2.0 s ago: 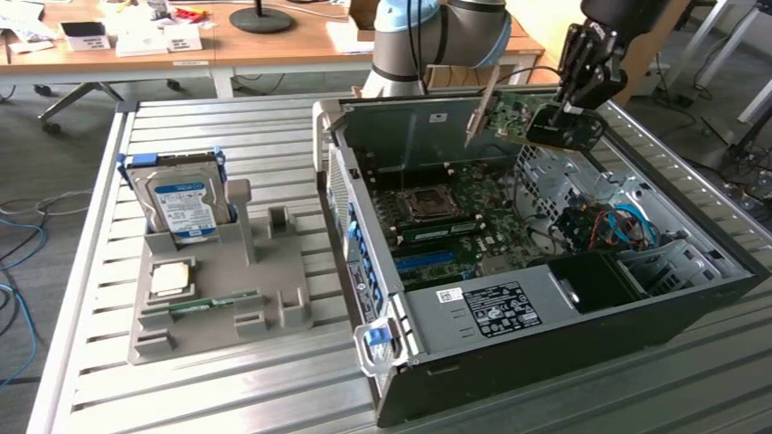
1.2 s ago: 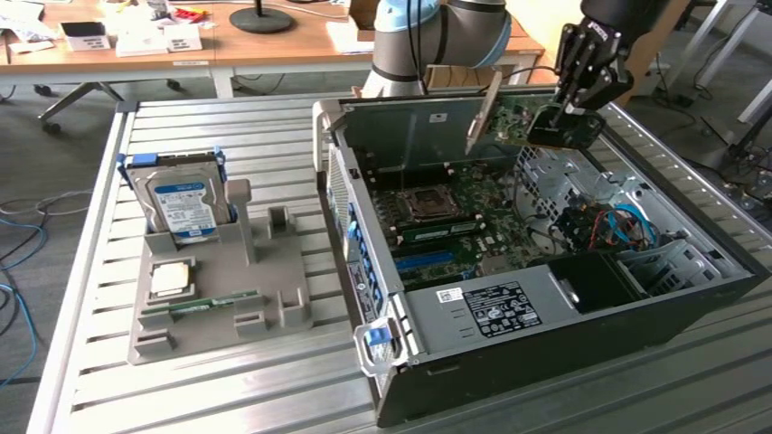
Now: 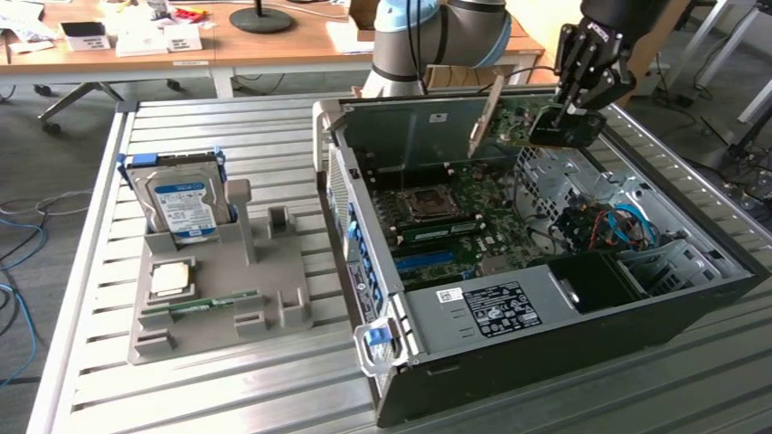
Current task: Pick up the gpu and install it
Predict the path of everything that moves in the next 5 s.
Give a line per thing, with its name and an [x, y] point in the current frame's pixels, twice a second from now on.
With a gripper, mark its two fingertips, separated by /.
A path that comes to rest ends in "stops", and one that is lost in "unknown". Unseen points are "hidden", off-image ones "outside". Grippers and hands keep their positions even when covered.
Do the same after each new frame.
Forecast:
green graphics card with black heatsink: [538, 122] [538, 123] [539, 124] [539, 125] [539, 127] [537, 128] [534, 130] [532, 130] stops
gripper: [557, 116]/[562, 124] [558, 117]/[563, 125] [557, 117]/[563, 125] [557, 118]/[563, 126] [556, 118]/[562, 127] [552, 119]/[559, 128] [550, 120]/[556, 129] [549, 121]/[556, 129] [548, 119]/[554, 128] [546, 121]/[553, 130] [544, 126]/[550, 135]

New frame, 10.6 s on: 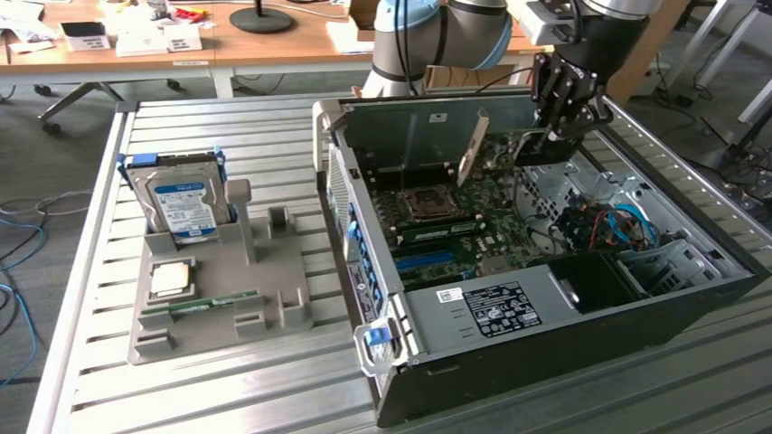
green graphics card with black heatsink: [521, 149] [520, 151] [519, 153] [519, 153] [518, 154] [517, 154] [515, 155] [512, 156] [509, 157] stops
gripper: [538, 138]/[544, 147] [536, 141]/[542, 150] [536, 142]/[542, 151] [536, 142]/[542, 151] [535, 143]/[541, 152] [535, 144]/[541, 153] [533, 145]/[539, 154] [528, 146]/[534, 155] [522, 149]/[528, 158] stops

